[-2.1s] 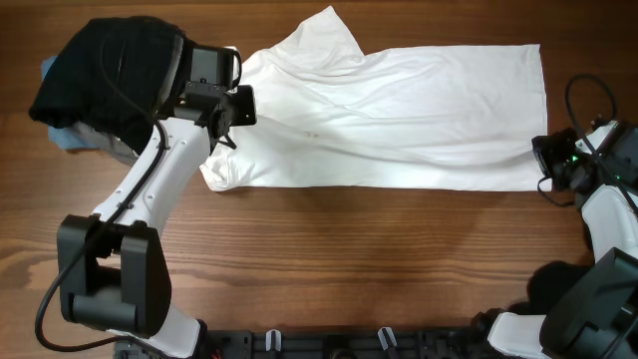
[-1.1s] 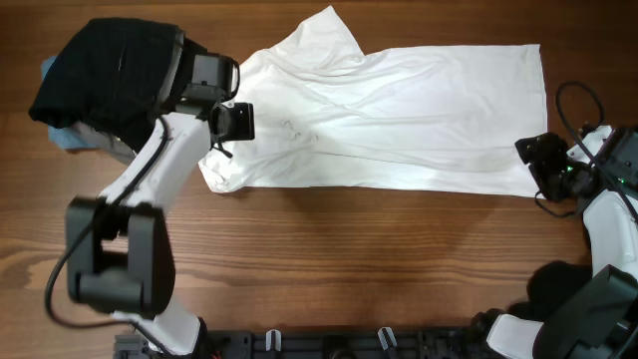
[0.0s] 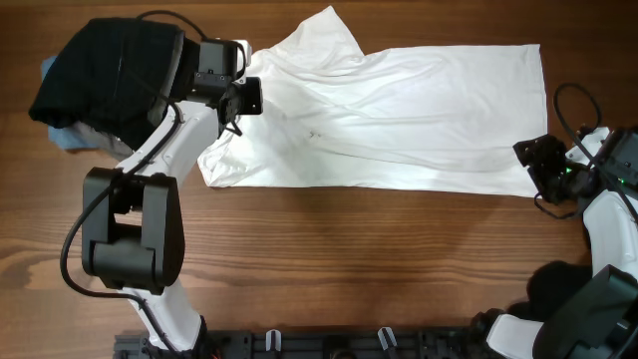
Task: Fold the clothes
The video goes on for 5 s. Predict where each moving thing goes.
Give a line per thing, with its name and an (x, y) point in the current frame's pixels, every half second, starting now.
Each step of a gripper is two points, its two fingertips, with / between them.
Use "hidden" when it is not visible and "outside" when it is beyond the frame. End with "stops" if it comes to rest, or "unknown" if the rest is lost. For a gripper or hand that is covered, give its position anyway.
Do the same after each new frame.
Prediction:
white T-shirt with black lettering: (379, 121) (379, 121) (379, 121) (379, 121) (380, 123) (383, 134) stops
robot's left gripper: (247, 91)/(251, 91) (200, 163)/(236, 163) (218, 172)/(219, 172) (186, 166)/(216, 162) (209, 173)/(219, 171) (194, 196)/(194, 196) (202, 149)/(230, 145) (249, 137)/(268, 138) stops
robot's right gripper: (516, 146)/(529, 168) (516, 151)/(531, 175) (517, 153)/(533, 176) (525, 164)/(544, 191) (540, 194)/(542, 197) (557, 220)/(558, 221) (546, 188)/(559, 211) (532, 184)/(532, 185) (527, 149)/(532, 164) (429, 180)/(435, 182) (419, 180)/(427, 180)

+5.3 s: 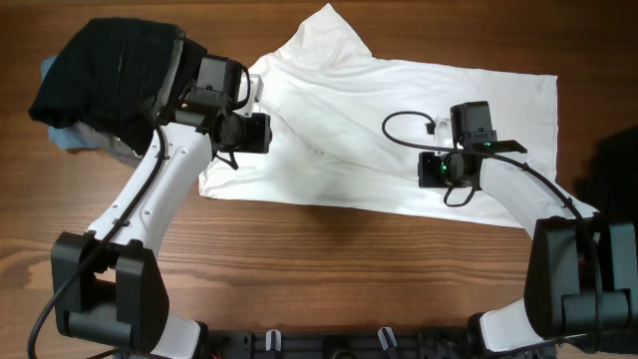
white T-shirt with black lettering: (383, 138) (383, 138) (383, 138) (383, 138) (383, 138) (383, 138) (383, 138) (383, 138) (383, 138) (383, 138) (371, 161)
robot's left gripper: (248, 135)/(270, 137) (247, 134)/(271, 136) (247, 133)/(271, 135) (247, 133)/(271, 135) (247, 133)/(272, 135) (254, 129)/(283, 135) (251, 117)/(271, 120) (211, 122)/(243, 117) (203, 179)/(247, 171) (196, 189)/(238, 176) (187, 217)/(187, 217)
robot's right gripper: (423, 173)/(423, 173) (397, 187)/(415, 184) (414, 179)/(415, 179) (416, 180)/(416, 180) (410, 142)/(418, 142) (407, 155)/(432, 154) (417, 167)/(446, 175) (463, 173)/(492, 194) (554, 229)/(563, 255) (544, 221)/(547, 231) (559, 245)/(560, 246)

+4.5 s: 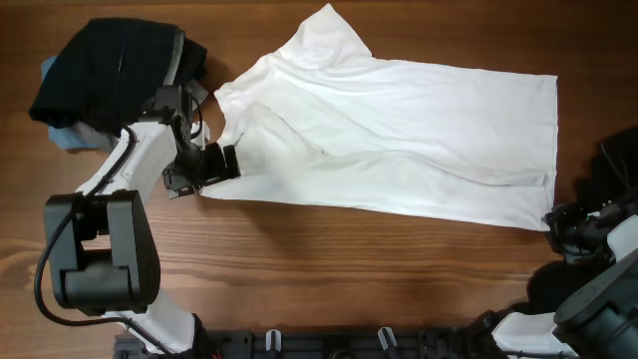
white T-shirt with black lettering: (383, 138) (371, 161) (367, 173) (366, 176) (366, 176) (366, 176) (366, 176) (366, 176) (366, 177) (366, 177) (363, 186)
robot's left gripper: (196, 189)/(238, 176) (187, 217)/(187, 217) (190, 192)/(212, 177) (243, 172)/(269, 168) (251, 157)/(257, 157) (253, 46)/(272, 49) (281, 46)/(314, 53) (297, 67)/(297, 67) (284, 53)/(284, 53) (282, 57)/(282, 57) (261, 71)/(261, 71)
robot's right gripper: (544, 221)/(547, 231) (559, 245)/(560, 246) (518, 210)/(533, 237) (509, 170)/(515, 185) (510, 204)/(510, 204) (497, 109)/(503, 116) (486, 133)/(503, 145) (492, 136)/(514, 148) (552, 123)/(574, 140) (533, 125)/(534, 126) (556, 140)/(556, 140)

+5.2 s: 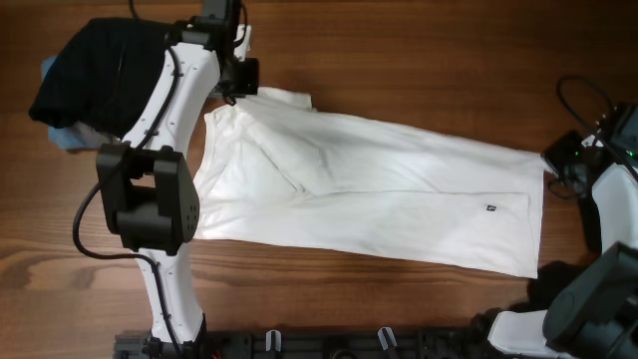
white T-shirt with black lettering: (361, 191) (361, 206) (361, 210) (361, 210) (361, 210) (361, 210) (361, 210) (361, 210) (357, 208) (327, 199) (310, 194)
robot's left gripper: (244, 89)/(244, 89) (220, 145)/(220, 145) (210, 164)/(210, 164) (190, 164)/(226, 164) (234, 164)/(249, 162) (222, 126)/(245, 124) (224, 162)/(254, 162) (226, 166)/(260, 165) (283, 157)/(285, 158) (206, 149)/(208, 148) (202, 116)/(224, 114)
robot's right gripper: (557, 159)/(557, 160) (573, 190)/(574, 190) (571, 204)/(571, 204) (562, 191)/(584, 219) (550, 177)/(571, 205) (549, 176)/(571, 204) (546, 176)/(573, 209) (515, 202)/(527, 216) (530, 183)/(556, 216) (521, 184)/(551, 215) (444, 185)/(463, 194)

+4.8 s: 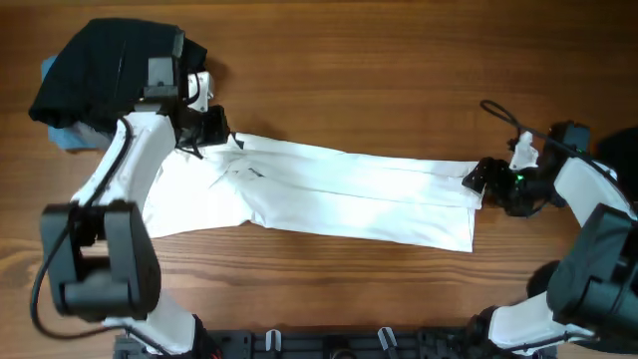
white T-shirt with black lettering: (308, 194) (314, 194) (320, 194) (325, 193) (325, 193) (325, 193) (325, 193) (325, 193) (322, 193) (305, 190) (296, 189)
robot's left gripper: (213, 134)/(228, 131) (198, 111)/(221, 108) (197, 111)/(222, 109) (197, 111)/(222, 109) (194, 144)/(232, 139) (199, 157)/(236, 152) (199, 157)/(236, 151) (217, 183)/(253, 176) (247, 194)/(268, 192) (215, 147)/(215, 147) (317, 183)/(319, 183)
robot's right gripper: (463, 184)/(491, 200) (467, 200)/(468, 200) (479, 135)/(480, 136) (346, 167)/(347, 168) (378, 151)/(390, 154) (319, 222)/(321, 222) (320, 211)/(323, 211) (391, 143)/(397, 146) (397, 141)/(404, 144) stops

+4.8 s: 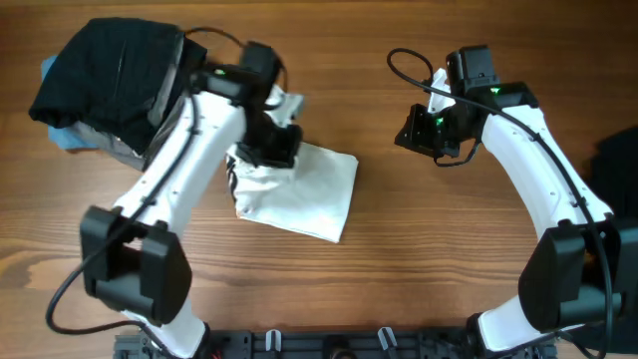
robot's left gripper: (286, 163)/(287, 163) (296, 197)/(340, 210) (191, 157)/(221, 150) (185, 158)/(212, 150) (185, 156)/(212, 148) (183, 153)/(213, 144) (195, 150)/(236, 140) (258, 182)/(293, 185) (262, 199)/(290, 202) (255, 201)/(287, 204) (241, 201)/(279, 204)
robot's right gripper: (396, 140)/(405, 144) (393, 139)/(408, 144) (270, 177)/(297, 158) (365, 141)/(392, 137) (291, 205)/(307, 189) (352, 210)/(352, 209) (340, 157)/(366, 148) (348, 140)/(359, 141) (395, 139)/(415, 143) (297, 181)/(316, 179) (308, 165)/(325, 165)

